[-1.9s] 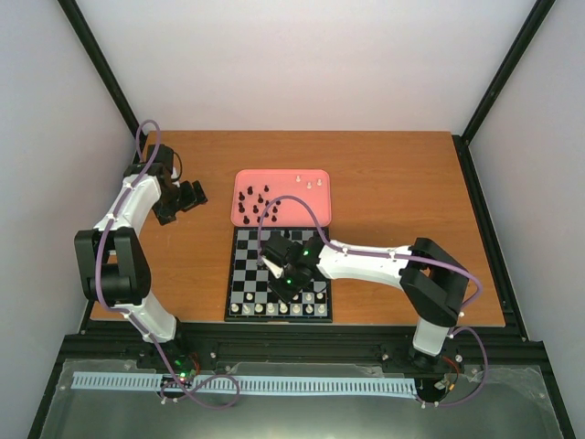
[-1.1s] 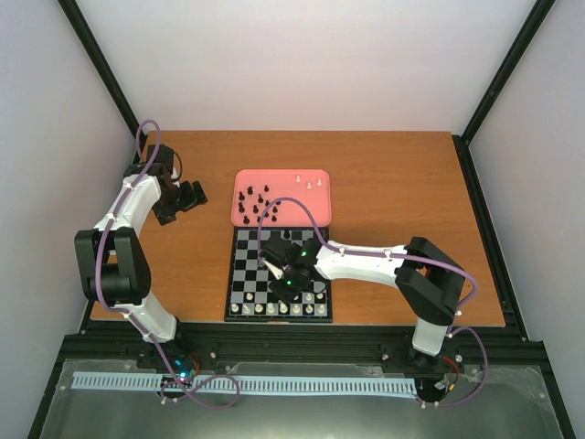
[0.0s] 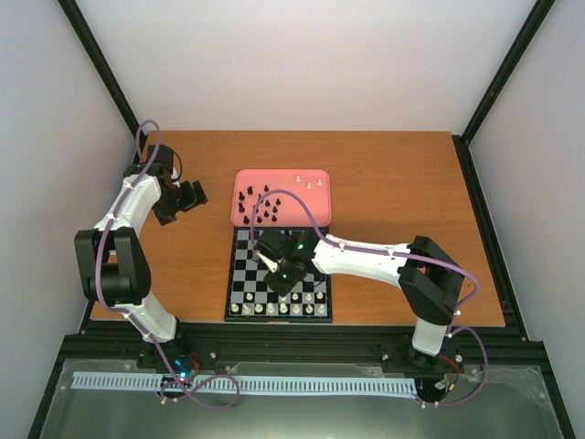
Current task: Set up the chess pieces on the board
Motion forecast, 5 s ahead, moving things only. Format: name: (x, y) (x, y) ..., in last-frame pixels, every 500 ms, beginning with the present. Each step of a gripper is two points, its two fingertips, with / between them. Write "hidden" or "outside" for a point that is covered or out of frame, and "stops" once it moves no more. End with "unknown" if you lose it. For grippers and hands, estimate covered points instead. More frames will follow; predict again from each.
robot's right gripper: (273, 288)/(282, 278) (277, 198)/(291, 192) (305, 176)/(316, 174) (302, 187)/(310, 185) (303, 187)/(311, 184) (304, 187)/(312, 185) (305, 186)/(312, 184) (307, 185)/(309, 185) (300, 187)/(302, 187) (279, 254)/(280, 253) (268, 293)/(270, 291)

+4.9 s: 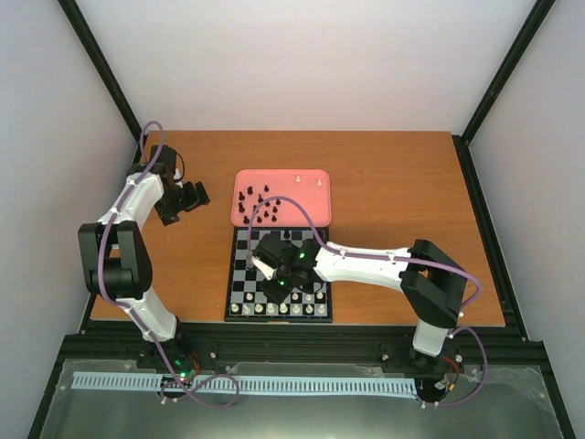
robot's right gripper: (268, 292)/(269, 290) (268, 293)/(269, 291) (270, 295)/(272, 293) (268, 295)/(270, 293) (266, 295)/(271, 289) (258, 269)/(269, 257) (293, 169)/(305, 165) (315, 179)/(325, 177) (314, 186)/(323, 184) (314, 181)/(321, 179) (316, 181)/(320, 180)

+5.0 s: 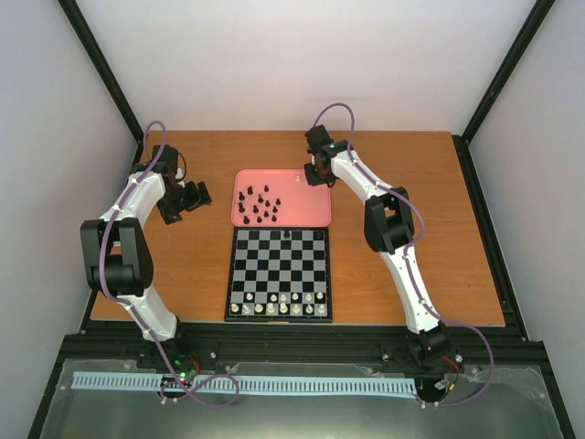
robot's right gripper: (316, 181)/(320, 180) (317, 181)/(318, 181) (288, 181)/(289, 181) (257, 260)/(258, 260) (256, 286)/(256, 285) (256, 293)/(257, 292) (257, 294)/(258, 293) (256, 294)/(258, 292) (257, 296)/(264, 287) (251, 265)/(262, 253) (281, 172)/(293, 169)

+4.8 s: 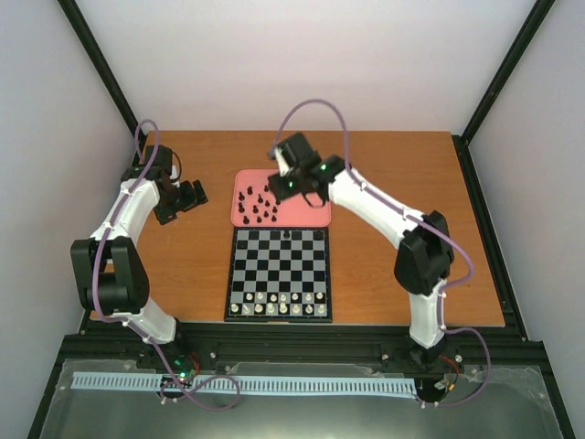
robot's right gripper: (270, 190)/(284, 184) (284, 181)/(296, 179) (295, 174)/(303, 173) (294, 174)/(302, 173) (296, 177)/(302, 177) (297, 177)/(300, 177) (291, 176)/(294, 176) (249, 240)/(251, 238) (231, 280)/(232, 278) (233, 294)/(235, 292) (232, 297)/(233, 294)

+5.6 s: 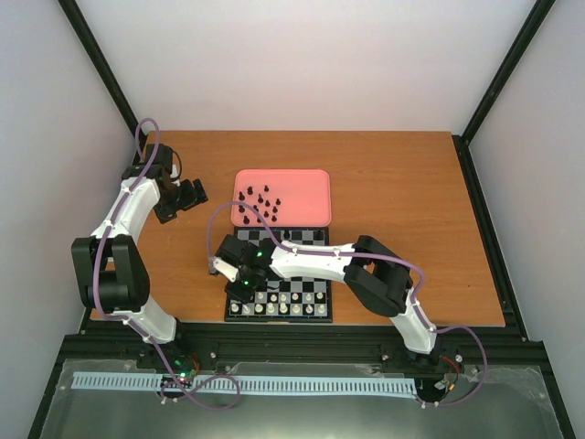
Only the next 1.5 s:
robot's right gripper: (232, 297)/(235, 291) (222, 286)/(228, 274) (269, 203)/(298, 191) (344, 175)/(376, 179)

